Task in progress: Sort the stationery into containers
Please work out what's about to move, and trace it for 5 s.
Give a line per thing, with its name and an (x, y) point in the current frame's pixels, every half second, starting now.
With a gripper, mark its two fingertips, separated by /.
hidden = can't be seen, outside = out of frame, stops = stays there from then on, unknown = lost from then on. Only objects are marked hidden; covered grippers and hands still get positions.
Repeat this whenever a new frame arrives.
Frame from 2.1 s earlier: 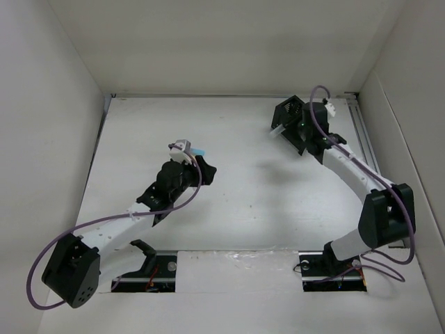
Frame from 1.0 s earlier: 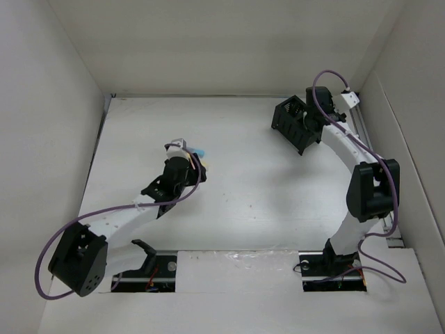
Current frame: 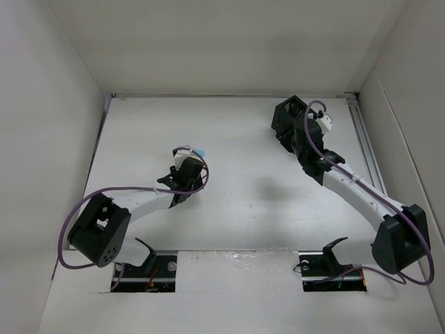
orange highlighter: hidden hidden hidden (207, 157) (217, 160) (221, 160) (227, 153) (295, 107) hidden hidden hidden
left gripper: (201, 170)/(191, 159) (199, 167)/(191, 160) (198, 166)/(192, 161) (208, 171)/(201, 165) (219, 174)/(211, 167) (222, 174)/(215, 168) (226, 177)/(208, 163) (225, 176)/(205, 163) (222, 177)/(203, 162) (217, 176)/(201, 161) (212, 175)/(199, 158)
right gripper: (277, 134)/(287, 146) (269, 134)/(281, 148) (262, 134)/(275, 148) (232, 147)/(247, 155) (214, 158)/(230, 163) (215, 161)/(224, 164) (223, 154)/(231, 157) (297, 105)/(300, 110) (306, 116)/(311, 121) (304, 122)/(310, 129) (297, 125)/(306, 135)

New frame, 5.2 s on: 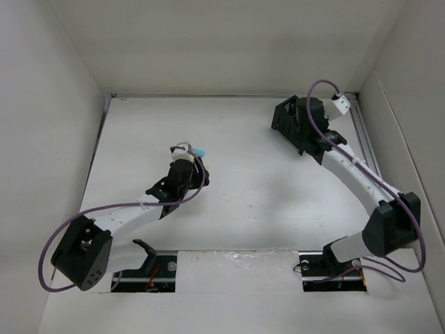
left gripper: (209, 174)/(198, 157) (209, 173)/(199, 154) (207, 168)/(198, 153) (207, 165)/(198, 153) (207, 165)/(198, 154) (206, 165)/(198, 154) (205, 165)/(198, 154) (204, 165)/(197, 155) stops
right gripper: (295, 126)/(304, 137) (278, 132)/(290, 144) (269, 132)/(283, 145) (264, 133)/(279, 147) (262, 135)/(277, 148) (261, 136)/(276, 149) (260, 136)/(275, 149) stops

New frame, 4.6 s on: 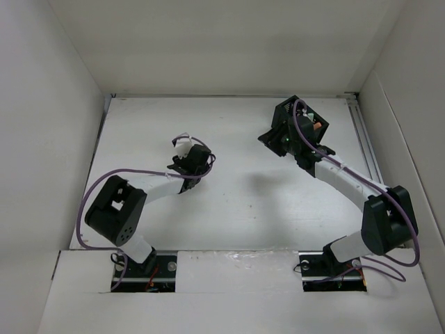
yellow highlighter: hidden hidden hidden (207, 154) (216, 154) (225, 157) (236, 148) hidden hidden hidden hidden
left gripper: (201, 166)/(196, 157) (202, 165)/(197, 158) (206, 165)/(199, 159) (210, 166)/(202, 160) (220, 166)/(211, 160) (228, 169)/(217, 160) (229, 166)/(211, 150) (225, 164)/(207, 150) (220, 164)/(203, 148) (215, 164)/(201, 148) (208, 166)/(197, 147)
right gripper: (258, 138)/(273, 150) (258, 138)/(273, 150) (246, 142)/(261, 152) (232, 145)/(246, 153) (224, 153)/(236, 158) (221, 159)/(230, 161) (254, 139)/(260, 142) (309, 117)/(314, 122) (302, 119)/(310, 125) (295, 122)/(305, 128) (293, 128)/(301, 139)

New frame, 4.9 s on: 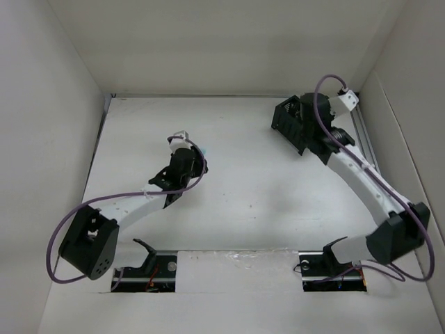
blue highlighter: (193, 151) (193, 151) (193, 151) (193, 150) (195, 149) (197, 147) (197, 158) (209, 165) (223, 168) (225, 167) (243, 153)
left gripper: (207, 168)/(196, 148) (206, 153)/(195, 143) (201, 148)/(189, 143) (201, 145)/(189, 146) (204, 143)/(191, 147) (204, 146)/(193, 147) (204, 159)/(194, 159) (214, 166)/(206, 163) (227, 169)/(220, 164) (229, 169)/(219, 161) (232, 167)/(209, 149)
right gripper: (296, 126)/(305, 136) (271, 139)/(283, 152) (268, 139)/(281, 152) (266, 139)/(280, 152) (264, 140)/(279, 152) (265, 139)/(279, 151) (259, 140)/(272, 151) (244, 146)/(257, 156) (229, 154)/(241, 161) (226, 156)/(234, 160) (245, 144)/(251, 148)

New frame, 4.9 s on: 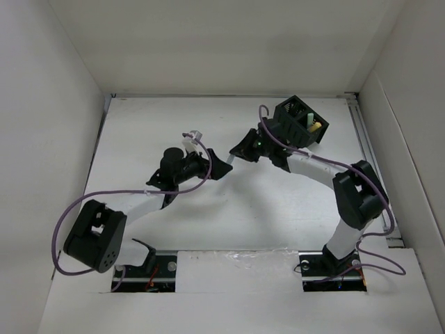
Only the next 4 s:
blue highlighter: (230, 161) (303, 115) (312, 116) (308, 124) hidden (307, 122) stops
left gripper: (233, 168)/(211, 148) (227, 165)/(201, 150) (228, 165)/(201, 151) (228, 165)/(201, 151) (225, 164)/(199, 150) (217, 160)/(190, 148) (213, 162)/(186, 153) (215, 164)/(187, 155) (216, 166)/(187, 157)
right gripper: (230, 152)/(237, 156) (312, 108)/(314, 115) (315, 111)/(319, 116) (304, 116)/(311, 122) (288, 120)/(298, 128) (258, 149)/(266, 159) (252, 174)/(257, 181) stops

